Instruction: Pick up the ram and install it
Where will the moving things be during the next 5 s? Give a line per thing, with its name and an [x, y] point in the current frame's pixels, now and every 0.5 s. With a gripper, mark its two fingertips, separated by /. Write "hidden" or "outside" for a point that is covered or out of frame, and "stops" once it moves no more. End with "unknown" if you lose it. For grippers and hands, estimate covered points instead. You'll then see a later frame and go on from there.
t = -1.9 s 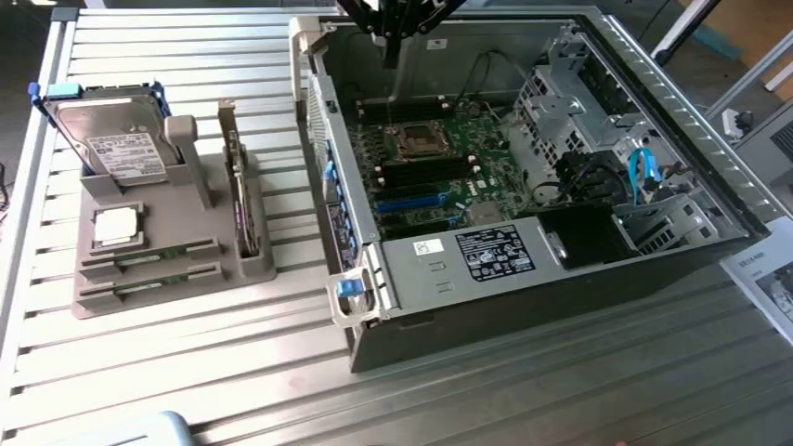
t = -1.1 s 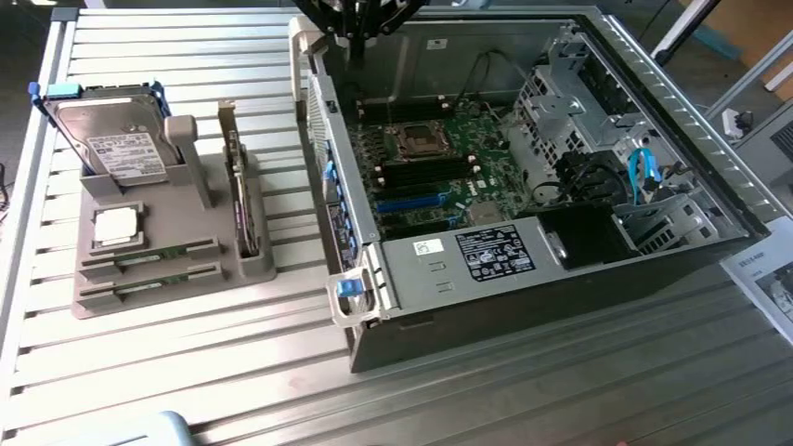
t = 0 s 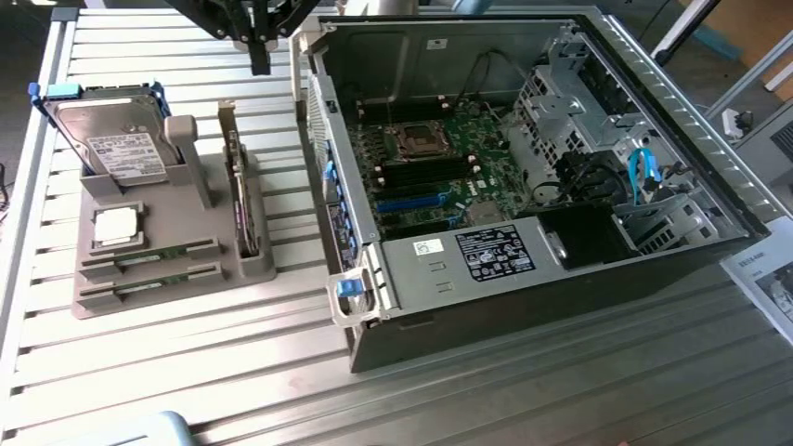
gripper: [273, 67]/[273, 67] [252, 68]/[251, 68] [236, 69]/[235, 69] [213, 70]/[212, 70] [179, 72]/[178, 72] [166, 72]/[165, 72] [166, 76]/[165, 76] [166, 85]/[165, 85] [165, 95]/[165, 95] [165, 108]/[164, 108] [165, 123]/[164, 124]

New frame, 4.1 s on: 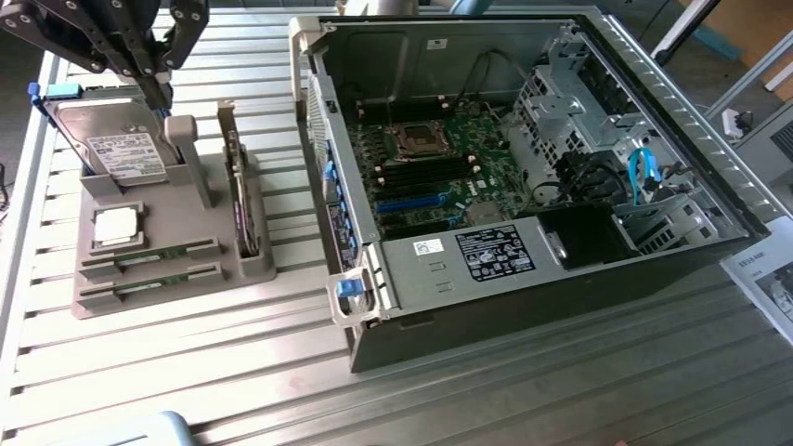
gripper: [165, 97]/[165, 97] [165, 111]/[164, 111] [165, 128]/[164, 128] [165, 140]/[164, 140] [164, 150]/[163, 151] [154, 153]/[153, 153] [132, 157]/[131, 157] [127, 157]/[126, 157] [127, 173]/[126, 173] stops

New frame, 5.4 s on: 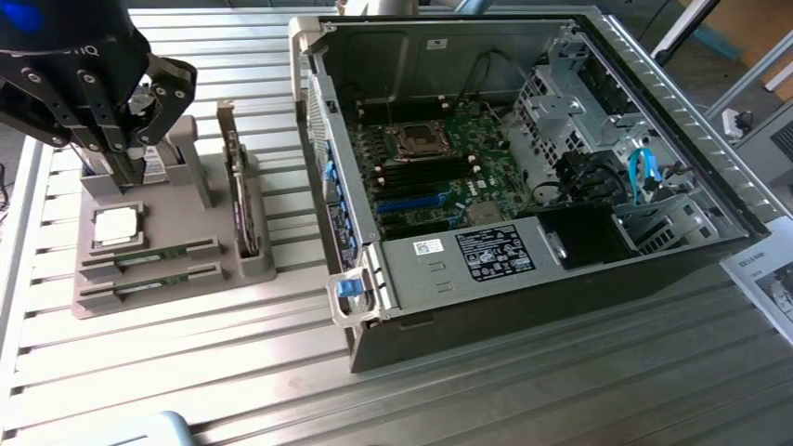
gripper: [136, 176]/[135, 176] [136, 174]/[135, 174] [134, 163]/[133, 164] [134, 163]/[133, 163] [134, 163]/[133, 163] [134, 164]/[134, 164] [139, 173]/[138, 173] [143, 181]/[142, 181] [147, 189]/[146, 189] [150, 196]/[150, 196] [154, 202]/[153, 202]

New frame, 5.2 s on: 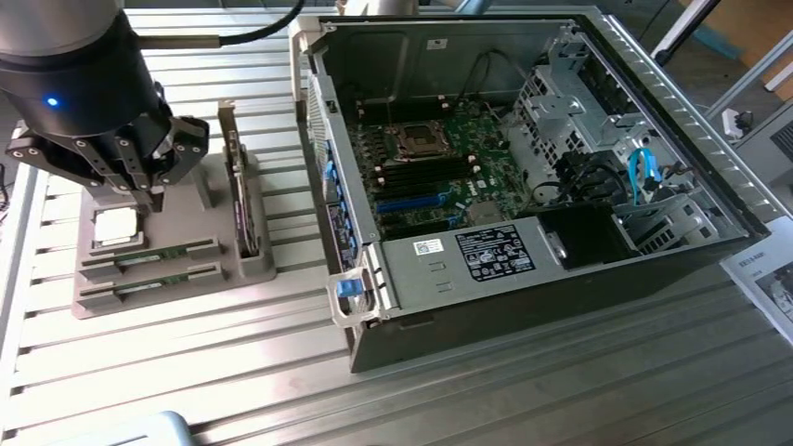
gripper: [155, 204]/[154, 204] [158, 212]/[157, 212] [163, 223]/[162, 223] [165, 228]/[165, 228] [169, 235]/[168, 235] [172, 241]/[171, 241] [175, 246]/[174, 246] [178, 251]/[178, 251] [182, 257]/[181, 258] stops

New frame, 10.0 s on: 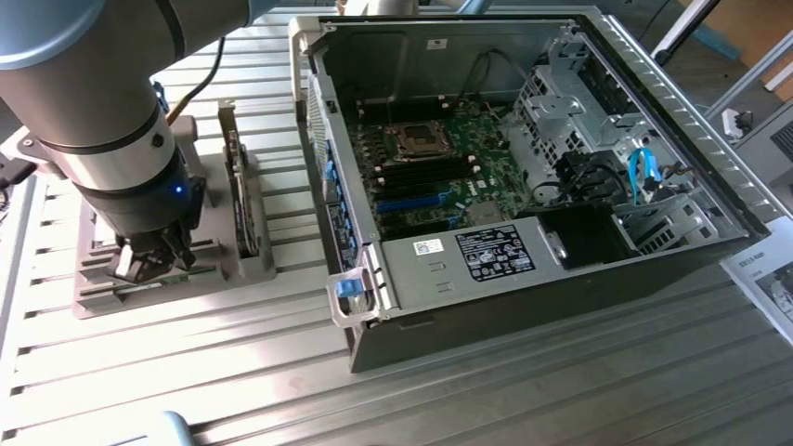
gripper: [184, 263]/[184, 263] [184, 263]/[184, 264] [185, 263]/[184, 264] [185, 263]/[185, 264] [185, 263]/[185, 264] [185, 263]/[185, 264] [185, 263]/[185, 264] [186, 253]/[185, 275] [181, 254]/[180, 275] [168, 256]/[166, 278] [162, 258]/[160, 279]

